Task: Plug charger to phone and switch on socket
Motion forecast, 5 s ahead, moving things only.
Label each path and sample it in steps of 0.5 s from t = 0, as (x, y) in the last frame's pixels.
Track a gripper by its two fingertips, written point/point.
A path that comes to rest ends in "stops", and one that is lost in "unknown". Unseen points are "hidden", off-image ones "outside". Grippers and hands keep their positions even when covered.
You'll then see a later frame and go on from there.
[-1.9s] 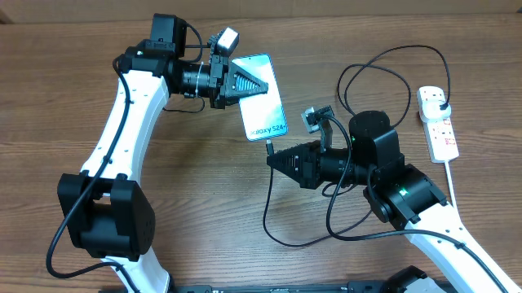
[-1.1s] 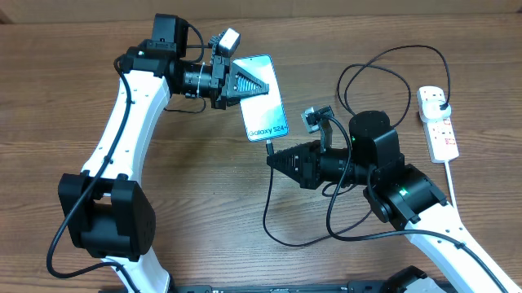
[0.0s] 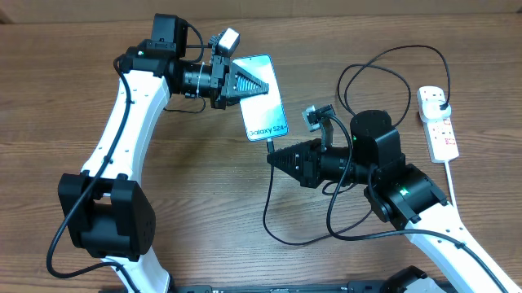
Galaxy smartphone: (261, 98) (262, 98) (263, 98) (263, 98) (264, 98) (264, 99) (267, 100) (269, 100) (270, 101) (274, 111) (263, 130)
black charger cable plug: (271, 146) (271, 146) (272, 146) (273, 146) (276, 146) (276, 148) (277, 148) (278, 148) (278, 149) (279, 158) (265, 173)
robot's left gripper: (267, 88)/(267, 88) (267, 88)/(267, 88) (270, 89)/(270, 89) (270, 90)/(270, 90) (271, 90)/(271, 90) (272, 92)/(272, 92) (277, 93)/(277, 93) (277, 93)/(277, 93) (278, 94)/(278, 94) (284, 103)/(284, 103) (268, 124)/(268, 124)
robot's right gripper: (272, 156)/(272, 156) (272, 155)/(272, 155) (273, 155)/(273, 155) (274, 155)/(274, 155) (279, 154)/(279, 154) (278, 155)/(278, 155) (279, 156)/(279, 156) (279, 155)/(279, 155) (279, 156)/(279, 156) (283, 157)/(288, 155) (289, 162)/(301, 161)

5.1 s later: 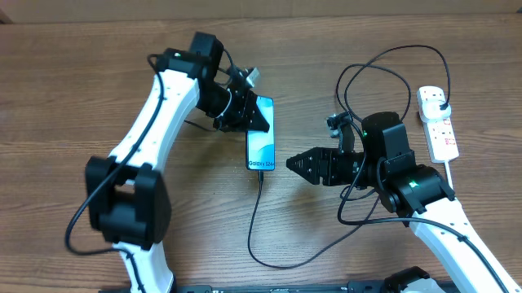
Galaxy smartphone: (260, 133) (253, 141) (247, 146) (245, 148) (245, 148) (243, 150) stops
black charger cable plug: (261, 176) (254, 179) (250, 181) (246, 182) (247, 183) (245, 185) stops
robot's left gripper: (267, 128)/(267, 128) (258, 140)/(258, 140) (253, 142)/(253, 142) (250, 144)/(251, 143) (241, 148)/(251, 144) (240, 149)/(249, 145) (239, 149)/(250, 145) (237, 151)/(251, 145) (230, 152)/(247, 146) (218, 150)/(240, 146) (183, 93)/(213, 90)
robot's right gripper: (290, 163)/(303, 162) (293, 164)/(307, 164) (293, 166)/(307, 165) (293, 167)/(308, 167) (293, 167)/(308, 167) (293, 167)/(308, 167) (293, 167)/(308, 167) (293, 167)/(308, 167) (293, 167)/(308, 167) (295, 167)/(310, 167) (353, 131)/(364, 136)

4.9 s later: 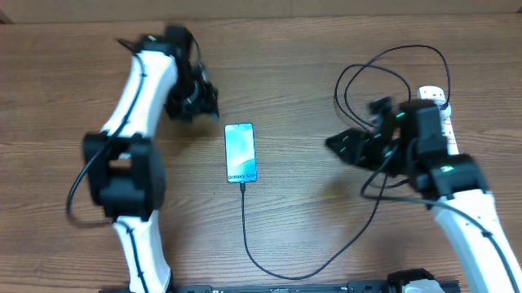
robot's left gripper: (191, 114)/(217, 110) (163, 69)/(208, 67) stops
robot's right gripper: (332, 141)/(345, 145) (446, 108)/(449, 113) (477, 113)/(477, 116) (465, 116)/(465, 116) (454, 122)/(454, 122) (449, 120)/(449, 120) (447, 121)/(447, 121) (443, 122)/(443, 122) (476, 101)/(476, 101) (416, 127)/(416, 127) (385, 157)/(422, 163)

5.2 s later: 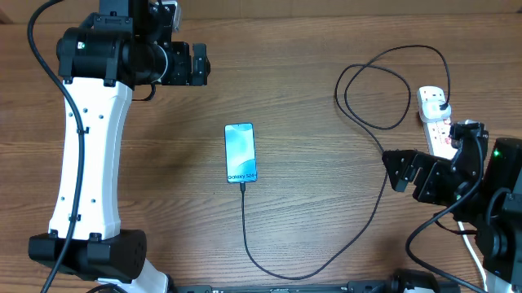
robot's left gripper: (163, 70)/(208, 68) (163, 70)/(208, 68) (163, 70)/(208, 68) (163, 70)/(208, 68) (163, 70)/(208, 68) (163, 70)/(208, 68) (163, 70)/(208, 68) (163, 70)/(208, 68) (147, 65)/(196, 64) (144, 101)/(193, 105) (148, 145)/(195, 152)
robot's right gripper: (384, 157)/(425, 165) (393, 152)/(437, 161) (389, 132)/(435, 131) (365, 161)/(408, 154) (359, 172)/(400, 164) (359, 169)/(399, 161) stops

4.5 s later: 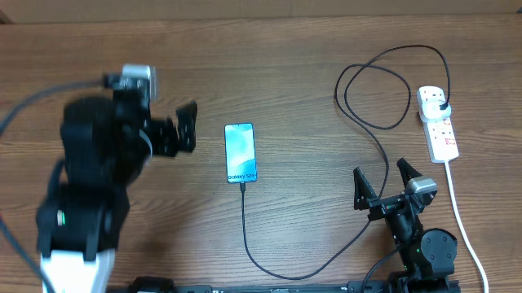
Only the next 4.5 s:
robot's left gripper: (144, 101)/(193, 105) (148, 145)/(195, 152) (151, 158)/(197, 167) (149, 160)/(195, 167) (152, 166)/(196, 172) stops

